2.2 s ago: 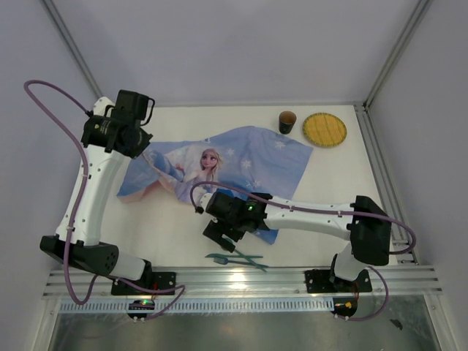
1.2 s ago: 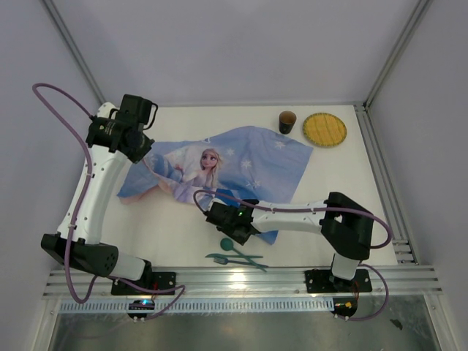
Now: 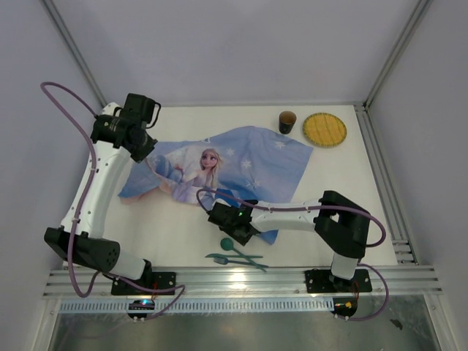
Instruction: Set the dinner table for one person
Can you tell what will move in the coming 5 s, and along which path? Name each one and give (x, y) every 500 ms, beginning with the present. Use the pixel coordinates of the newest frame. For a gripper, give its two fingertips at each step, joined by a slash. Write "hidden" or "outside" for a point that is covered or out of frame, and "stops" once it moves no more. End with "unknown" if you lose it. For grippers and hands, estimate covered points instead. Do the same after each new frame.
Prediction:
blue Elsa-print cloth placemat: (225, 174) (225, 174) (225, 174) (225, 174) (225, 174) (224, 174) (222, 174) (220, 173) (215, 175) (207, 180) (203, 183)
robot's left gripper: (144, 154)/(144, 154) (144, 153)/(144, 153) (140, 152)/(140, 152) (138, 152)/(138, 152) (136, 152)/(136, 152) (129, 151)/(129, 151) (125, 151)/(125, 151) (97, 136)/(97, 136) (105, 137)/(105, 137) (77, 144)/(77, 144) (76, 146)/(76, 146)
robot's right gripper: (244, 237)/(249, 232) (245, 234)/(249, 228) (245, 231)/(246, 229) (245, 231)/(246, 230) (245, 231)/(249, 225) (244, 230)/(245, 228) (243, 223)/(243, 223) (245, 221)/(245, 221) (248, 207)/(248, 207) (254, 198)/(256, 197) (253, 182)/(267, 177)

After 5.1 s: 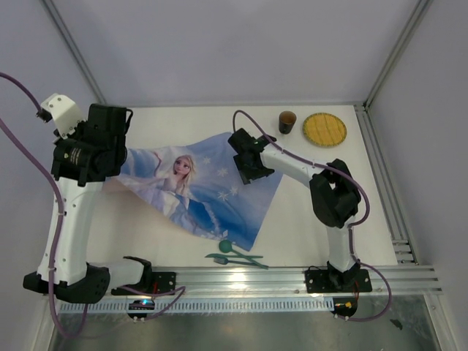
robot's left gripper: (74, 147)/(74, 147) (71, 155)/(71, 155) (73, 156)/(73, 156) (77, 160)/(77, 160) (99, 170)/(99, 170) (106, 172)/(106, 172) (109, 177)/(109, 177) (122, 179)/(122, 179) (126, 174)/(126, 174) (127, 173)/(127, 173) (130, 168)/(130, 168)
robot's right gripper: (251, 181)/(266, 175) (260, 167)/(276, 165) (258, 168)/(273, 167) (257, 161)/(272, 162) (257, 155)/(271, 158) (252, 148)/(266, 151) (251, 144)/(266, 147) (255, 117)/(270, 118) (251, 166)/(268, 161) (256, 200)/(274, 195) (257, 219)/(276, 220)

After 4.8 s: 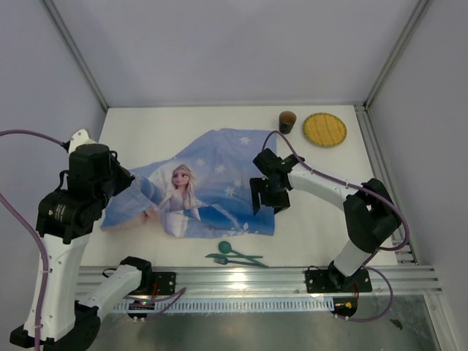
robot's left gripper: (129, 171)/(129, 171) (130, 166)/(130, 166) (129, 167)/(129, 167) (133, 169)/(133, 169) (136, 171)/(136, 171) (133, 171)/(133, 171) (134, 170)/(134, 170) (139, 168)/(139, 168) (143, 166)/(143, 166) stops
robot's right gripper: (255, 213)/(274, 213) (260, 228)/(278, 230) (262, 226)/(263, 227) (252, 203)/(252, 203) (244, 186)/(244, 186) (239, 190)/(244, 190) (238, 183)/(253, 184) (255, 197)/(271, 200) (258, 212)/(270, 217) (262, 212)/(262, 212) (283, 211)/(283, 211)

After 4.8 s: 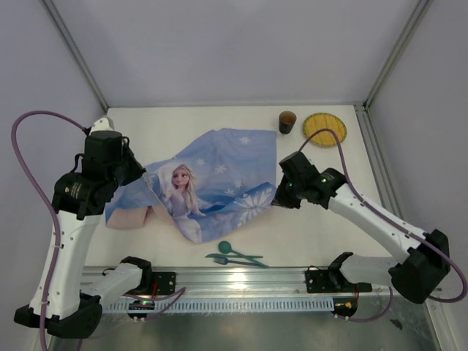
blue Elsa-print cloth placemat: (201, 187) (212, 196) (218, 202) (219, 203) (219, 203) (219, 203) (219, 204) stops
robot's left gripper: (141, 165)/(141, 165) (148, 161)/(148, 161) (148, 160)/(148, 160) (143, 161)/(143, 161) (140, 163)/(140, 163) (134, 165)/(134, 165) (126, 169)/(126, 169) (126, 169)/(126, 169) (123, 170)/(123, 170) (123, 176)/(138, 165) (110, 172)/(121, 164)
robot's right gripper: (273, 203)/(273, 203) (300, 230)/(300, 230) (294, 240)/(308, 252) (283, 212)/(300, 220) (257, 171)/(275, 175) (247, 150)/(263, 153) (255, 144)/(270, 150) (252, 153)/(266, 160) (257, 151)/(270, 159) stops

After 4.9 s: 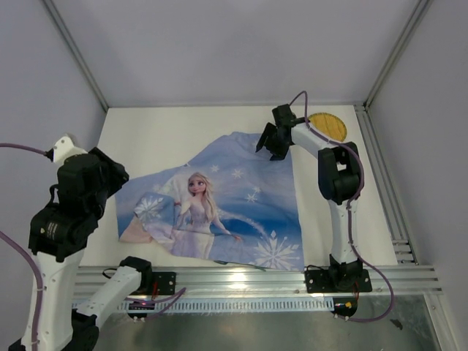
robot's left gripper: (111, 173)/(123, 164) (129, 167)/(140, 161) (126, 175)/(134, 169) (132, 187)/(137, 182) (136, 197)/(142, 187) (129, 194)/(131, 182) (109, 206)/(108, 194) (115, 194)/(115, 183) (116, 183)/(118, 173) (118, 188)/(119, 178) (119, 184)/(119, 184)
robot's right gripper: (257, 153)/(270, 160) (255, 164)/(271, 167) (263, 154)/(280, 155) (267, 155)/(284, 155) (263, 158)/(280, 157) (264, 162)/(281, 161) (262, 165)/(279, 164) (261, 166)/(278, 165) (258, 170)/(275, 169) stops

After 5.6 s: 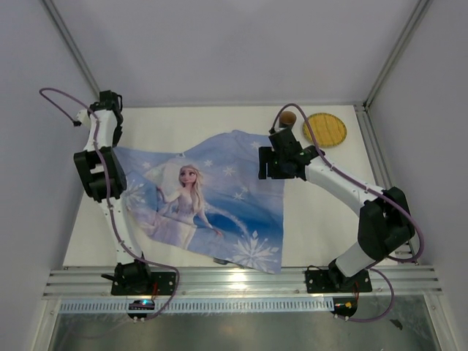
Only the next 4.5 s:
blue Elsa-print cloth placemat: (206, 197) (199, 193) (194, 189) (189, 186) stops
robot's left gripper: (112, 146)/(112, 146) (112, 130)/(112, 130) (107, 122)/(107, 122) (103, 127)/(103, 127) (112, 141)/(119, 131) (110, 121)/(125, 106) (148, 137)/(167, 126) (147, 137)/(166, 125) (142, 130)/(162, 116) (134, 126)/(155, 111)
robot's right gripper: (260, 176)/(277, 176) (265, 182)/(282, 182) (266, 186)/(283, 186) (267, 194)/(284, 194) (267, 199)/(284, 199) (267, 197)/(284, 196) (249, 167)/(266, 165) (243, 147)/(258, 147) (250, 147)/(265, 150) (251, 144)/(265, 147)

